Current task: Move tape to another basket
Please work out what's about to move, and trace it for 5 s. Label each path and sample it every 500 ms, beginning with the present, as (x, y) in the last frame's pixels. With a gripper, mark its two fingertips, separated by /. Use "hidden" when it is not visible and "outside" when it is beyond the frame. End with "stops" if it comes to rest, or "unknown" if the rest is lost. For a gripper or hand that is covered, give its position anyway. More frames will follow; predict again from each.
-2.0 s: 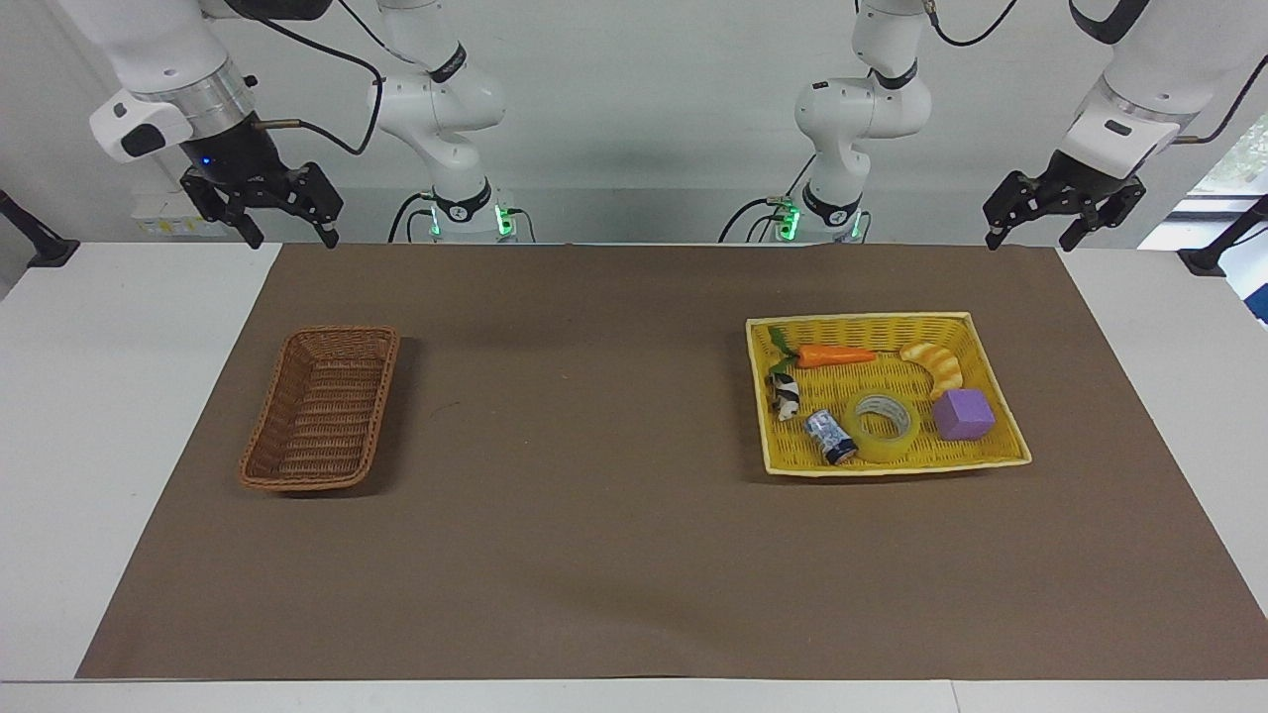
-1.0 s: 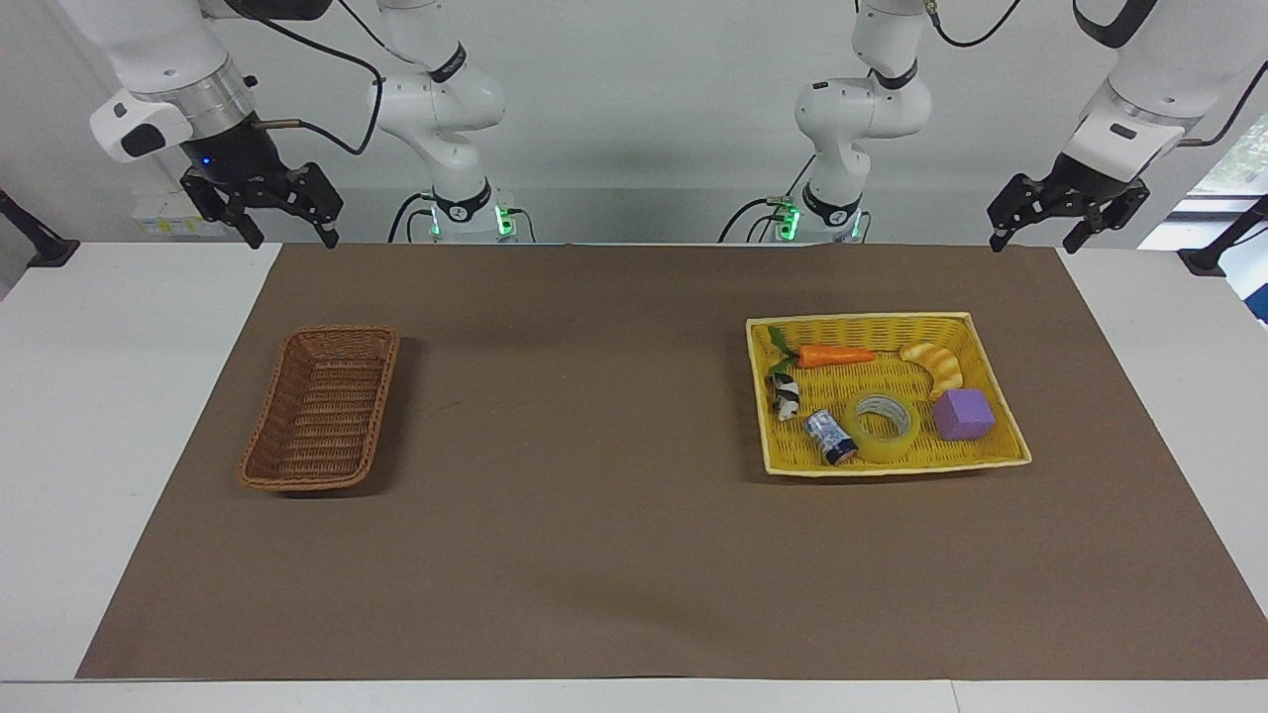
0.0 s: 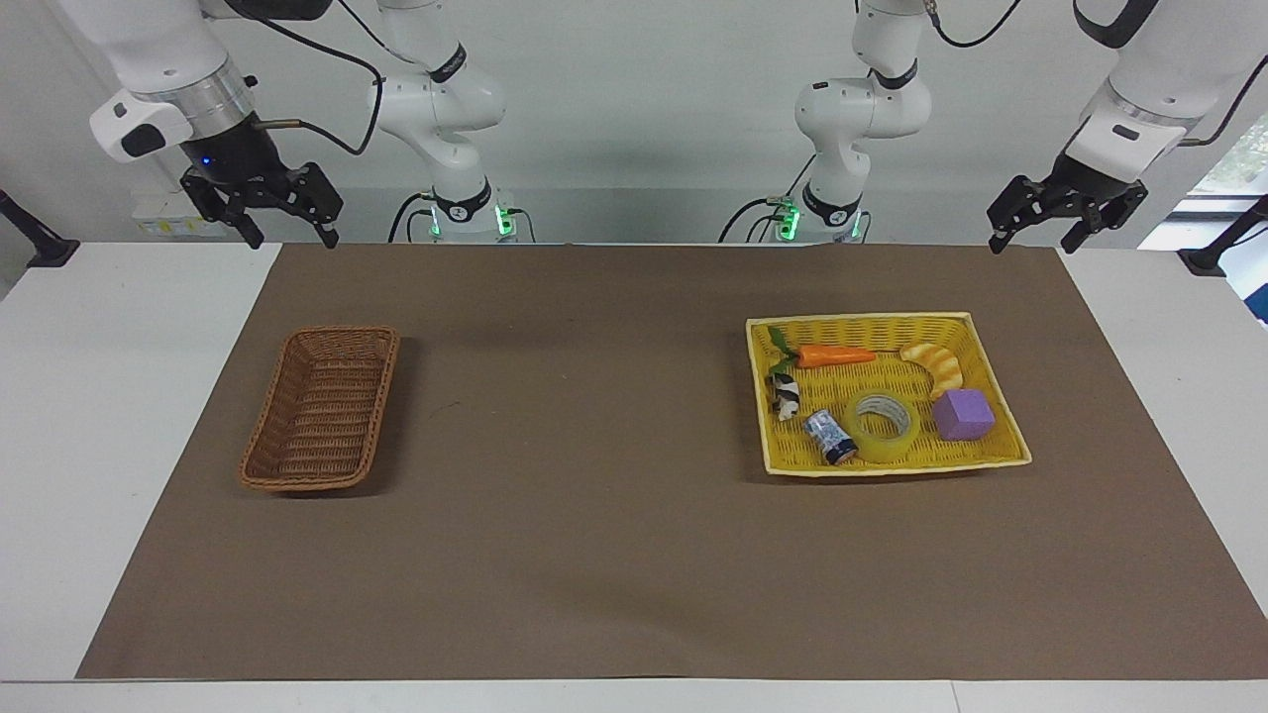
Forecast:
yellow tape roll: (882, 424) (882, 424) (882, 424) (882, 424) (882, 424) (881, 424) (875, 413) (907, 391) (890, 372) (778, 356) (670, 330)
robot's left gripper: (999, 247)/(1067, 246) (1001, 252)/(1069, 251) (981, 304)/(1045, 303) (939, 346)/(999, 347) (895, 387)/(952, 388) (888, 418)/(928, 418) (896, 420)/(908, 420) (930, 397)/(943, 396) (937, 372)/(950, 371) (792, 360)/(805, 358) (687, 344)/(699, 345)
robot's right gripper: (261, 242)/(330, 242) (261, 242)/(330, 242) (261, 242)/(330, 242) (261, 242)/(330, 242) (261, 242)/(330, 242) (261, 242)/(330, 242) (268, 243)/(339, 242) (275, 248)/(346, 246) (349, 281)/(419, 268) (440, 306)/(498, 282) (530, 318)/(583, 293)

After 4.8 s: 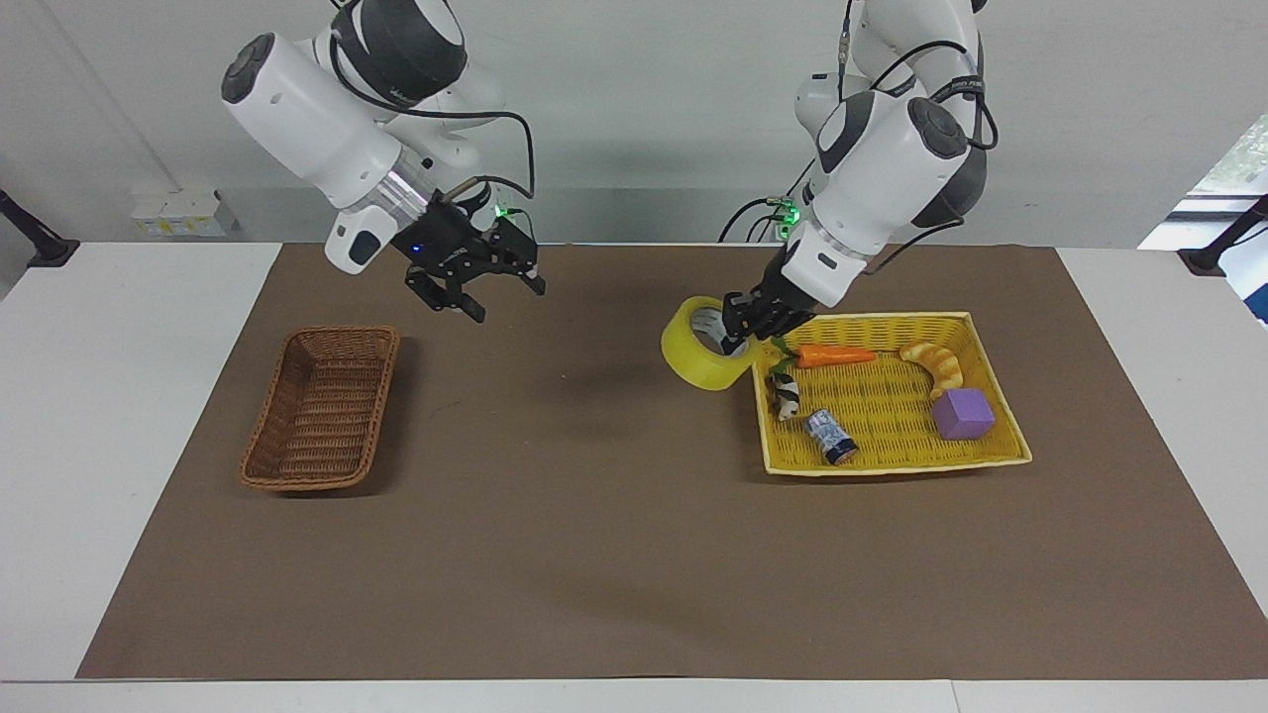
yellow tape roll: (707, 343) (628, 317) (613, 318) (597, 321) (575, 336) (519, 356) (419, 377) (321, 390) (302, 401) (312, 407) (325, 404)
robot's left gripper: (727, 351)/(739, 351) (645, 327)/(657, 330) (617, 319)/(629, 322) (616, 321)/(633, 326) (649, 312)/(693, 321) (755, 347)/(800, 343) (866, 364)/(920, 363) (968, 325)/(1036, 328) (976, 290)/(1047, 294) stops
robot's right gripper: (485, 316)/(540, 290) (564, 322)/(612, 297) (574, 330)/(618, 308) (594, 325)/(612, 317) (601, 325)/(601, 325) (555, 345)/(555, 345) (443, 371)/(443, 371) (330, 378)/(330, 378) (319, 394)/(319, 394) (331, 400)/(334, 400) (319, 397)/(369, 389)

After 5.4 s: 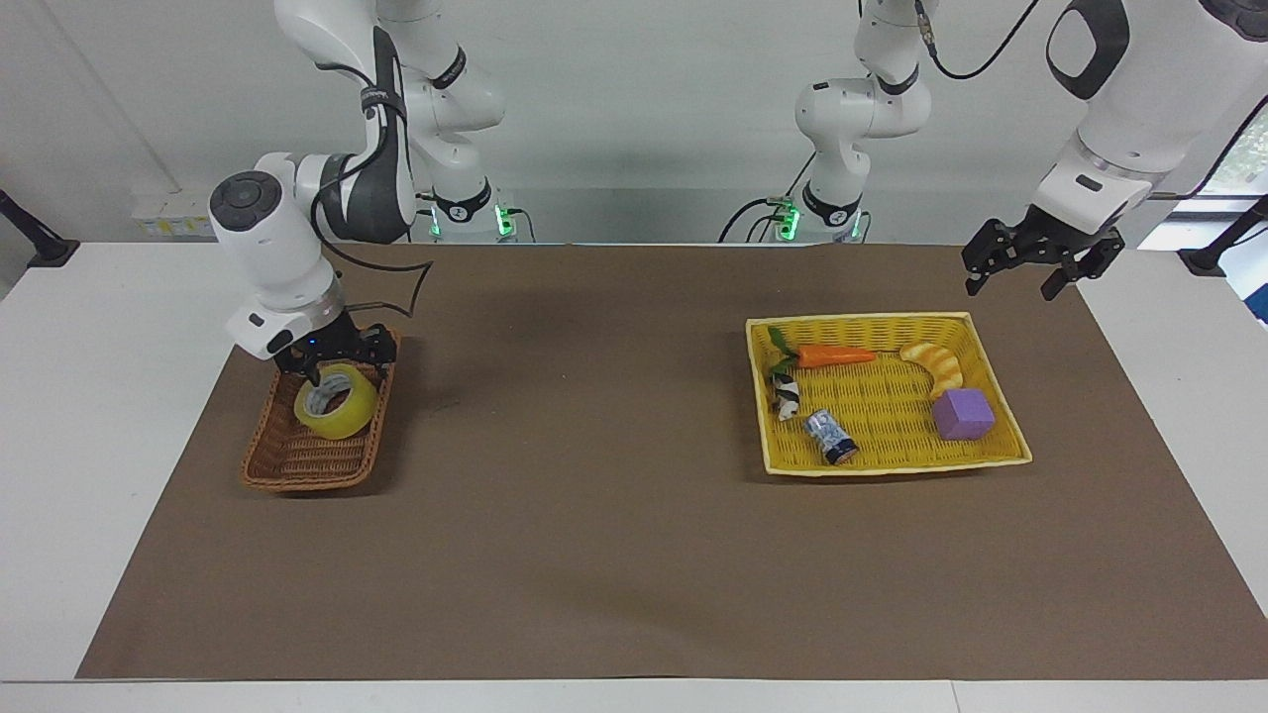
robot's right gripper: (319, 381)/(381, 374) (324, 343)/(389, 346) (347, 284)/(410, 293) (289, 204)/(357, 213) (255, 210)/(323, 216) (258, 205)/(327, 210) (263, 209)/(332, 213) (266, 207)/(334, 212) (266, 204)/(337, 209) (245, 205)/(317, 211) (251, 205)/(323, 211)

